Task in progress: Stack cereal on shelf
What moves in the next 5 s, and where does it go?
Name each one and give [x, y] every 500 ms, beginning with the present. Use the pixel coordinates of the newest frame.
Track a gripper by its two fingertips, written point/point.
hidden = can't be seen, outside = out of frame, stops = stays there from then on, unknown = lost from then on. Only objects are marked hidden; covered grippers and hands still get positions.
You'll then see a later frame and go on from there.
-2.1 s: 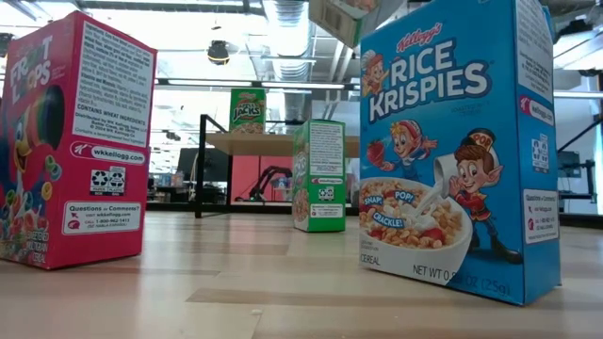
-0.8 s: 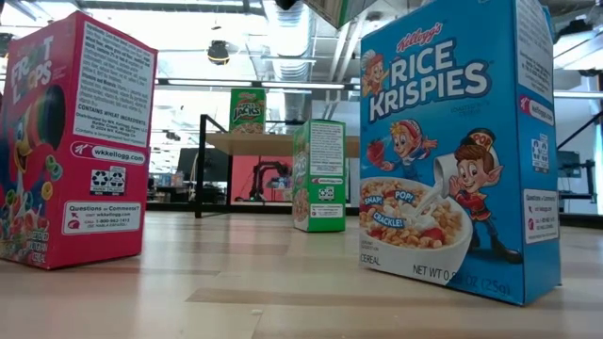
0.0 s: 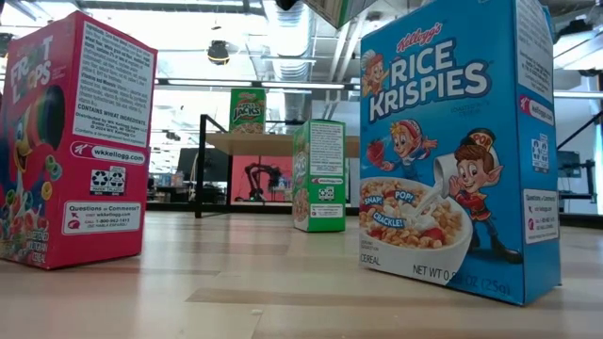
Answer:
green Apple Jacks cereal box: [343, 0] [343, 0] [343, 0] [336, 4] [329, 20] [307, 46] [275, 73] [254, 95] [246, 100] stops
robot's left gripper: outside outside outside outside [325, 35]/[321, 14] [294, 55]/[294, 45] [264, 86]/[265, 81] [245, 101]/[244, 95] [236, 110]/[235, 105] [235, 113]/[235, 109] [233, 117]/[235, 111]

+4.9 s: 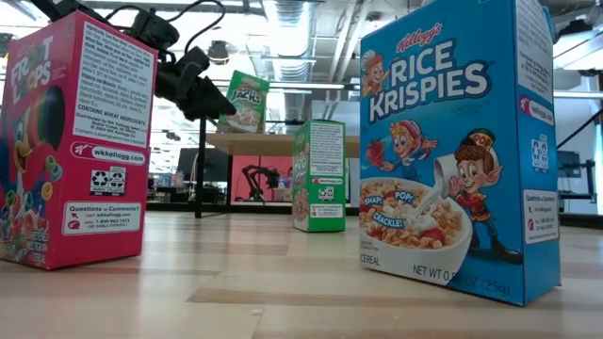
robot's left gripper: [234, 116]/[235, 110] [233, 118]/[235, 109] [221, 111]/[225, 101] [219, 98]/[212, 79] [228, 104]/[226, 92] [234, 120]/[238, 111] [233, 122]/[238, 114] [237, 116]/[240, 106] [240, 83]/[238, 66] [240, 64]/[230, 37] outside

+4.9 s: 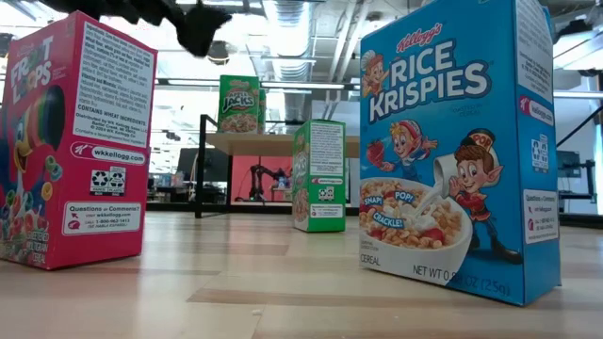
robot's left gripper: [232, 14]/outside outside outside outside outside outside outside [161, 0]/outside [151, 45]/outside [124, 87]/[23, 30] [126, 87]/[27, 36]

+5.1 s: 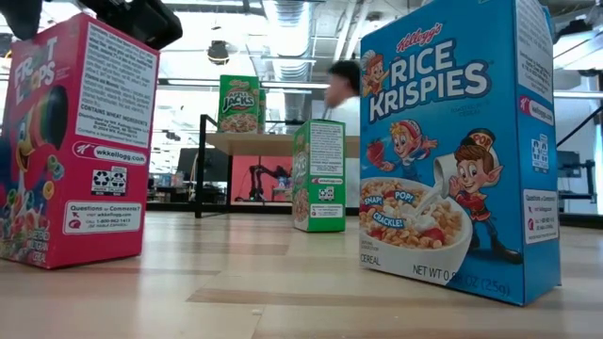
red Froot Loops cereal box: [77, 145] [76, 144] [77, 141] [128, 101] [242, 34] [298, 10] [310, 18] [315, 43] [314, 53] [315, 52] [319, 43]
robot's left gripper: [126, 87]/[29, 37] [113, 124]/outside [103, 121]/[10, 82] [131, 85]/[82, 55] [239, 19]/outside outside [292, 8]/[295, 0] [301, 41]/[305, 35] [296, 49]/[299, 43] [296, 49]/[299, 43] [303, 39]/[304, 30]
robot's right gripper: outside outside outside outside outside outside outside outside outside [351, 11]/[355, 32] [329, 21]/[336, 33]

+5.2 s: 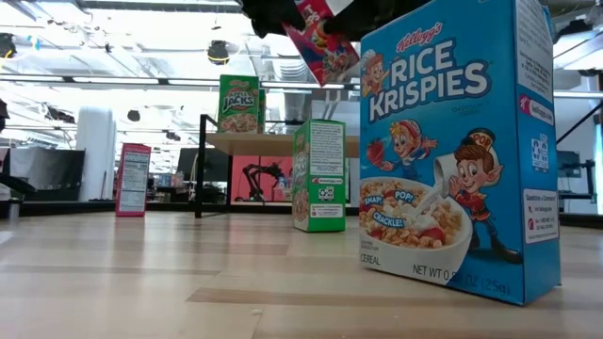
red Froot Loops cereal box: [320, 40] [321, 40] [322, 40] [327, 46] [330, 63] [318, 76] [311, 95] [310, 99] [314, 101] stops
robot's left gripper: [305, 35]/[305, 26] [305, 34]/[306, 25] [304, 37]/[305, 27] [288, 36]/[294, 25] [273, 19]/[275, 2] stops
robot's right gripper: [325, 29]/[332, 40] [326, 31]/[331, 40] [326, 32]/[331, 40] [329, 38]/[337, 46] [332, 50]/[341, 61] [315, 70]/[326, 79] [310, 94]/[324, 101] [311, 97]/[325, 104] [311, 104]/[328, 113] [315, 104]/[332, 111] [326, 97]/[343, 105]

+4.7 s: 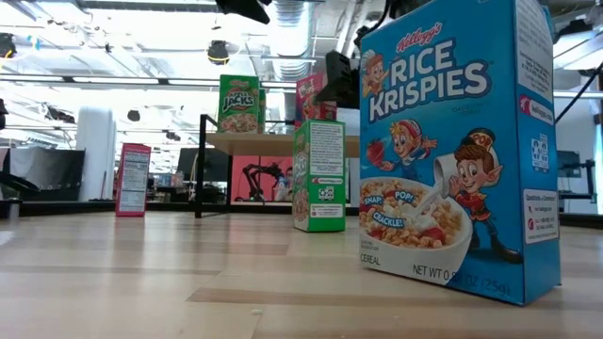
robot's right gripper: [318, 97]/[335, 104] [322, 90]/[337, 100] [300, 106]/[315, 114] [294, 108]/[310, 116] [301, 114]/[319, 121] [302, 117]/[320, 124] [289, 93]/[306, 103] [286, 33]/[306, 35] [335, 43]/[352, 50] [310, 94]/[326, 100] [304, 114]/[321, 116]

